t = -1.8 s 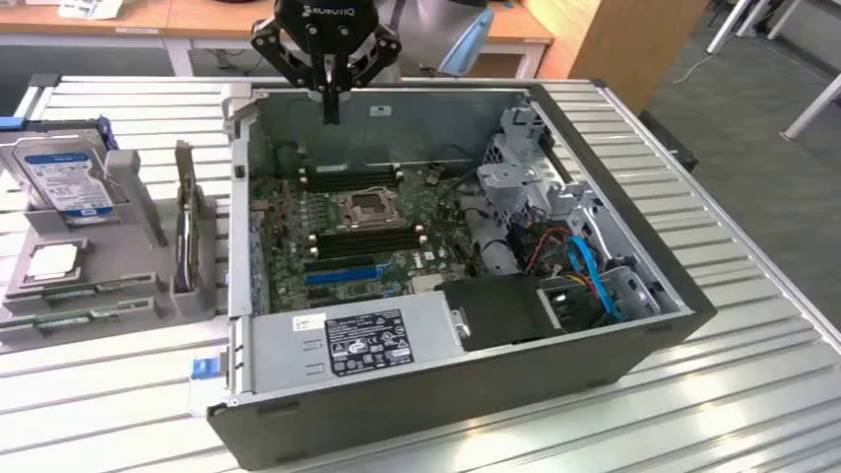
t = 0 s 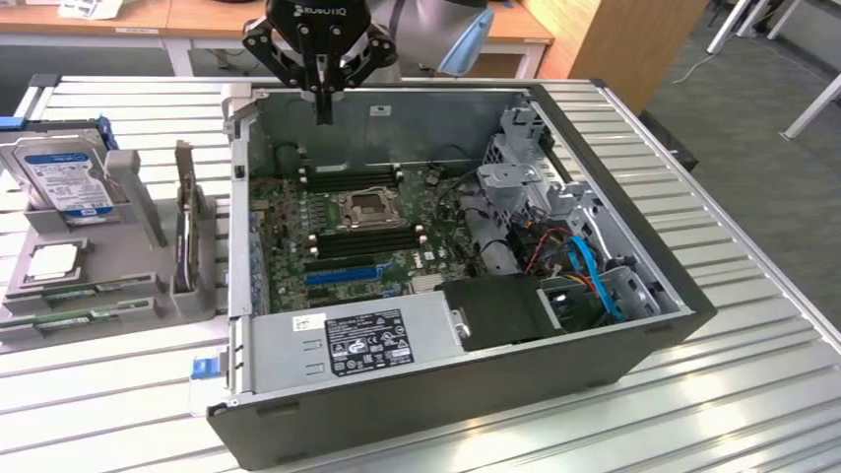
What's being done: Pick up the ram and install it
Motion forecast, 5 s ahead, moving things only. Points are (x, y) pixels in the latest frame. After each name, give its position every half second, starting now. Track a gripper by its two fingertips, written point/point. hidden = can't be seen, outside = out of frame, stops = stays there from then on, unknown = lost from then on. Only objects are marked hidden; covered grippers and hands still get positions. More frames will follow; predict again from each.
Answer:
black Robotiq gripper: (321, 124)/(328, 124) (314, 124)/(322, 124) (308, 124)/(316, 124) (302, 125)/(310, 125) (296, 125)/(304, 125) (288, 125)/(297, 125) (280, 125)/(289, 125) (271, 125)/(281, 125) (262, 125)/(271, 125) (252, 125)/(261, 125) (242, 126)/(251, 126)

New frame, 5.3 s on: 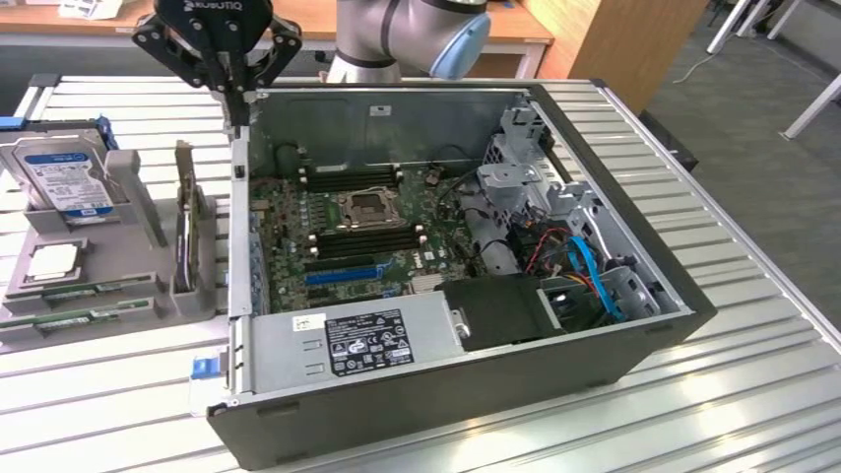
black Robotiq gripper: (235, 126)/(244, 126) (227, 126)/(236, 126) (215, 126)/(225, 126) (202, 126)/(212, 126) (189, 127)/(199, 127) (176, 128)/(187, 128) (164, 128)/(174, 128) (151, 128)/(161, 128) (138, 129)/(149, 129) (123, 129)/(134, 129) (108, 129)/(119, 129)

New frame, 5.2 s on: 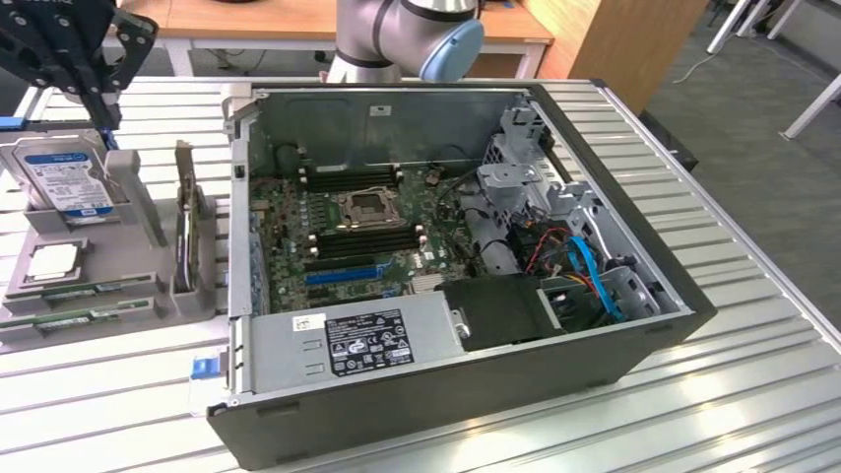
black Robotiq gripper: (103, 129)/(113, 129) (89, 130)/(99, 130) (75, 130)/(86, 130) (63, 130)/(75, 130) (58, 130)/(69, 130) (54, 130)/(66, 130) (51, 130)/(63, 130) (47, 130)/(59, 130) (42, 131)/(53, 131) (34, 131)/(46, 131) (26, 131)/(38, 131)

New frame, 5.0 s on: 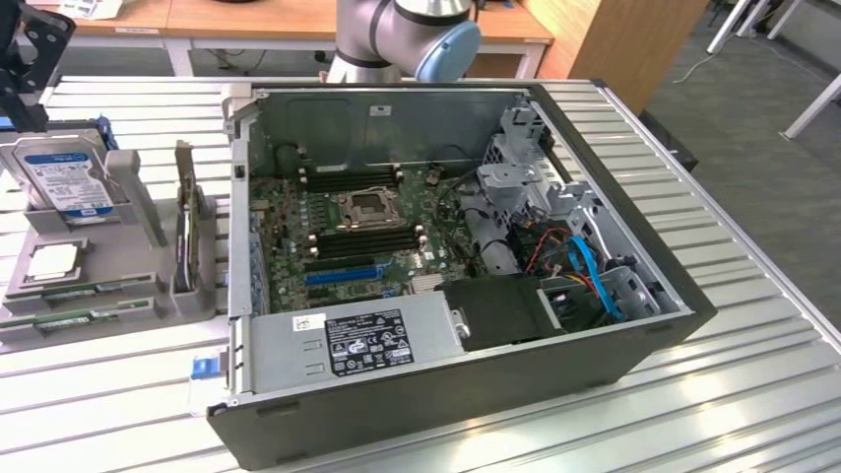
black Robotiq gripper: (26, 131)/(38, 131) (19, 131)/(31, 131) (12, 131)/(24, 131) (5, 132)/(17, 132) (0, 133)/(11, 133) (0, 133)/(10, 133) (0, 133)/(9, 133) (0, 135)/(8, 135) (0, 136)/(7, 136) (0, 138)/(5, 138) (0, 142)/(4, 142)

